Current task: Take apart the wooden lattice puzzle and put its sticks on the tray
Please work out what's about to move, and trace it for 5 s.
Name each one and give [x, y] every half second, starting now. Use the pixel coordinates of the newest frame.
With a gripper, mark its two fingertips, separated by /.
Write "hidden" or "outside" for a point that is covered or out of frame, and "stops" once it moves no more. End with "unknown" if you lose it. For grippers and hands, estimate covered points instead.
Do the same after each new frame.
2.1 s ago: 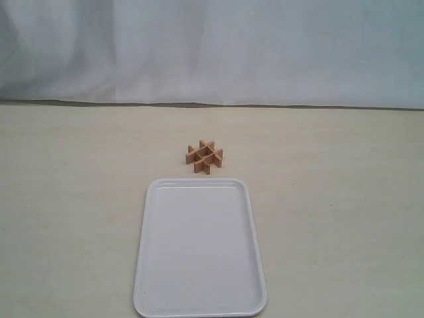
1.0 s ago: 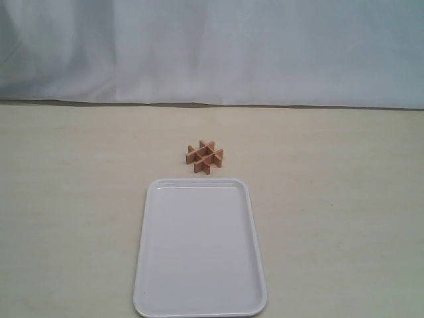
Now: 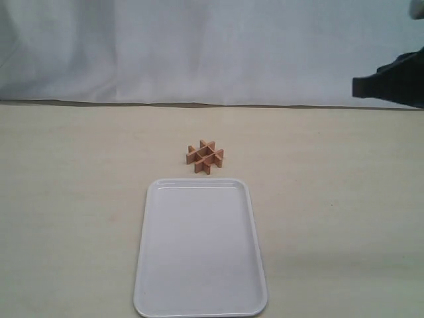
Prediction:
notched wooden stick: [209, 160] [209, 160] [209, 160] [209, 160] [208, 160] [207, 161] [205, 161] [204, 153] [205, 138] [195, 148] [184, 184]
robot's right gripper: [379, 72]/[382, 72] [277, 123]/[279, 122] [232, 143]/[240, 136] [232, 157]/[237, 140] [228, 158]/[225, 141] [226, 159]/[222, 143] [226, 161]/[222, 148] [224, 159]/[223, 156] [226, 142]/[225, 139] [219, 152]/[218, 149] [210, 186]/[210, 183]

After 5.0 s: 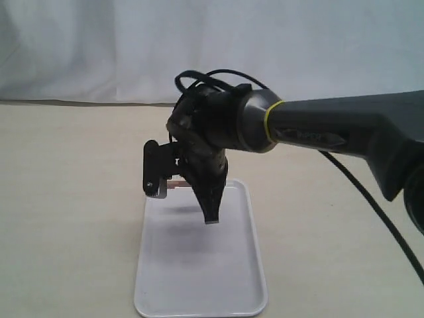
notched wooden stick: [184, 184] hidden hidden hidden hidden [183, 203] stops
notched wooden stick: hidden hidden hidden hidden hidden [201, 148] [201, 148] [201, 148] [200, 143] [206, 149] [213, 156]
robot's right gripper: [210, 186]/[210, 183] [197, 180]/[197, 176] [204, 197]/[204, 193] [190, 224]/[192, 196] [223, 141]/[235, 123] [226, 151]/[231, 133] [223, 159]/[226, 140] [217, 154]/[218, 142] [217, 150]/[217, 147] [220, 134]/[221, 132] [234, 164]/[235, 161]

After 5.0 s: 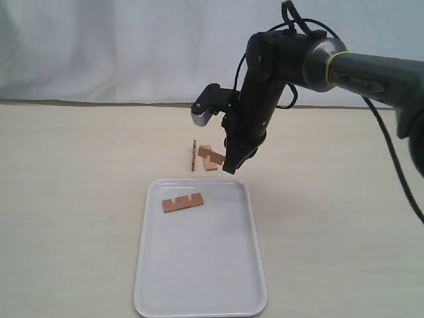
notched wooden stick: [213, 156] [190, 199] [181, 221] [182, 223] stops
notched wooden stick: [194, 156] hidden hidden hidden [194, 156] [194, 156] hidden hidden [200, 164] [210, 207] [213, 214]
robot's right gripper: [234, 164]/[235, 161] [211, 220]/[212, 216] [202, 219]/[202, 214] [196, 234]/[199, 204] [172, 180]/[186, 153] [172, 163]/[200, 150] [178, 167]/[204, 159] [184, 130]/[187, 129] [211, 176]/[214, 174] [215, 220]/[219, 219] [210, 210]/[230, 208]

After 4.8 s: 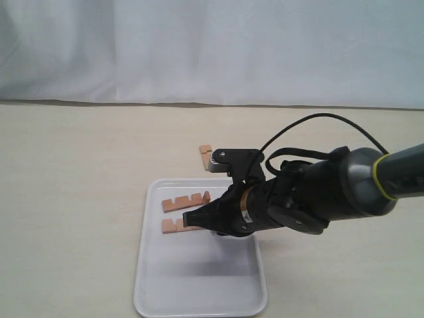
notched wooden stick: [211, 211] [215, 220] [215, 220] [215, 220] [215, 220] [215, 220] [215, 220] [215, 220] [215, 220] [215, 220] hidden
notched wooden stick: [208, 158] [208, 158] [208, 158] [208, 158] [208, 158] [208, 158] [208, 158] [209, 158] [211, 151] [219, 168] [195, 232]
robot's right gripper: [213, 220]/[220, 219] [210, 184]/[236, 178] [209, 158]/[234, 149] [204, 158]/[231, 147] [195, 155]/[221, 147] [198, 166]/[223, 159] [198, 169]/[222, 161] [200, 168]/[219, 163] [206, 166]/[219, 161] [216, 180]/[229, 173] [211, 245]/[223, 230]

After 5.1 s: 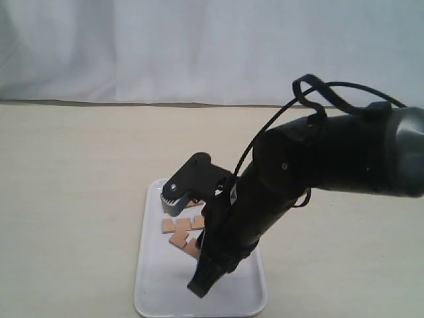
notched wooden stick: [189, 247] [187, 267] stops
robot's right gripper: [204, 265]/[215, 247] [201, 296]/[213, 278] [189, 289]/[204, 270] [179, 263]/[205, 236] [293, 212]/[296, 211] [377, 179]/[380, 179] outside outside outside outside outside

